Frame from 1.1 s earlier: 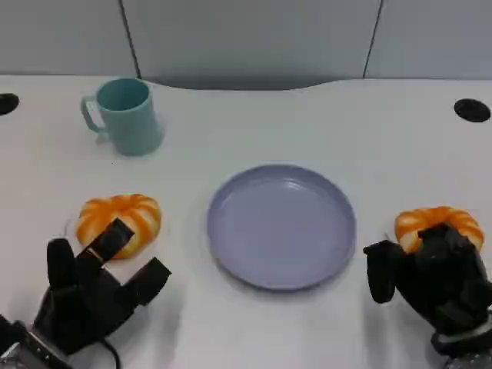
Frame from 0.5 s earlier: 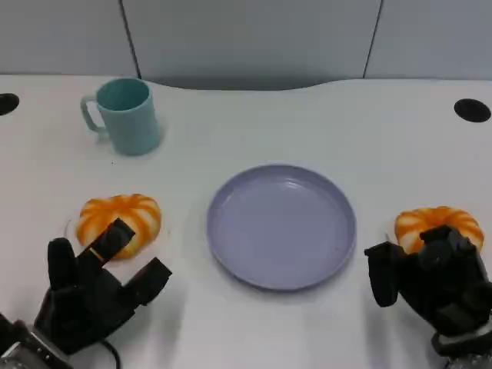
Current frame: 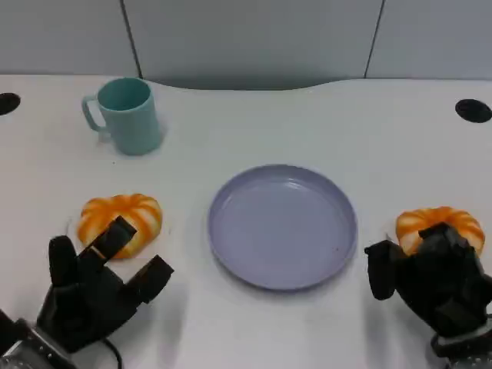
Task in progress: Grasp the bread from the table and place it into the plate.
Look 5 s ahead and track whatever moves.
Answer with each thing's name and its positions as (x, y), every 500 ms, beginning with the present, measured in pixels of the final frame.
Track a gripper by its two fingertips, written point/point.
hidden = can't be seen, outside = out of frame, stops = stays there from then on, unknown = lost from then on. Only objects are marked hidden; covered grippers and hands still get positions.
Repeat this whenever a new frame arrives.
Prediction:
round orange-striped bread: (118, 226) (118, 226) (118, 226) (118, 226) (118, 226) (118, 226) (119, 226) (122, 226) (123, 219) (127, 174) (164, 150)
left gripper: (165, 265)/(128, 224) (160, 248)/(136, 203) (159, 234)/(147, 166) (158, 221)/(157, 128) (153, 231)/(146, 138) (142, 244)/(125, 160) (134, 246)/(133, 182) (137, 244)/(140, 195) (141, 230)/(145, 196) (145, 193)/(154, 159) (183, 172)/(197, 143)
right gripper: (382, 295)/(423, 233) (380, 294)/(419, 229) (378, 295)/(417, 229) (376, 295)/(416, 229) (378, 299)/(418, 231) (380, 303)/(419, 234) (382, 305)/(421, 238) (369, 311)/(392, 259) (363, 305)/(392, 256) (364, 296)/(404, 236) (361, 292)/(403, 228)

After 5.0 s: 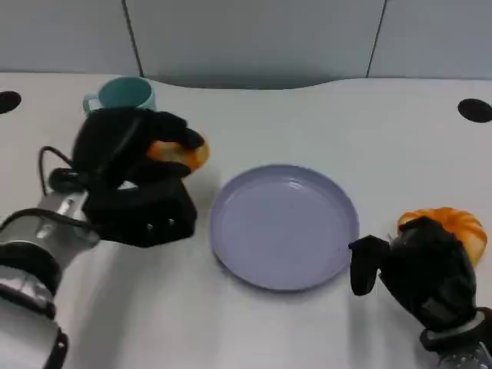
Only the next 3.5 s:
round orange-striped bread: (168, 149) (258, 179) (282, 198) (273, 227) stops
left gripper: (187, 171)/(201, 142) (268, 198)/(290, 172) (290, 213)/(315, 183) (290, 216)/(317, 151) (287, 168)/(292, 103) (245, 118)/(213, 70) (218, 164)/(184, 119) (191, 210)/(156, 168)
right gripper: (361, 291)/(402, 228) (353, 288)/(395, 225) (355, 290)/(389, 227) (356, 290)/(390, 227) (356, 289)/(391, 227) (355, 287)/(390, 227) (356, 286)/(390, 230) (356, 285)/(389, 232)

